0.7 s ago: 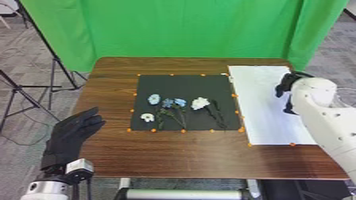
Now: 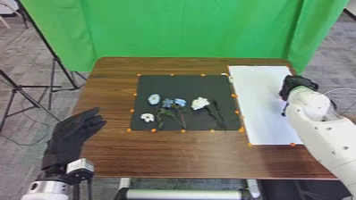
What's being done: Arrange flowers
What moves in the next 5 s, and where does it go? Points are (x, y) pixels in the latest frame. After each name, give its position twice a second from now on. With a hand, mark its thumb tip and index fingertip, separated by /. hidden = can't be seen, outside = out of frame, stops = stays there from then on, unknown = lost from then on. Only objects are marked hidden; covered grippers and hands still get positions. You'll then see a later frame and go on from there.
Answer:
pink flower: (286, 98) hidden (241, 107) (238, 110) (232, 114) (227, 117) (225, 120) (227, 122) stops
left robot hand: (106, 122)/(98, 108) (105, 122)/(97, 109) (104, 123)/(96, 110) (103, 124)/(96, 111) (103, 124)/(96, 111) (102, 124)/(95, 111) (101, 124)/(94, 111) (101, 125)/(94, 111) (101, 125)/(94, 112) (95, 126)/(87, 114) (88, 126)/(79, 114)
right robot hand: (283, 99)/(280, 94) (264, 99)/(260, 95) (247, 105)/(243, 101) (237, 111)/(234, 107) (231, 115)/(228, 111) (226, 118)/(223, 114) (223, 121)/(222, 117) (223, 121)/(220, 117) (224, 117)/(221, 113) (250, 113)/(248, 83) (273, 98)/(275, 76)

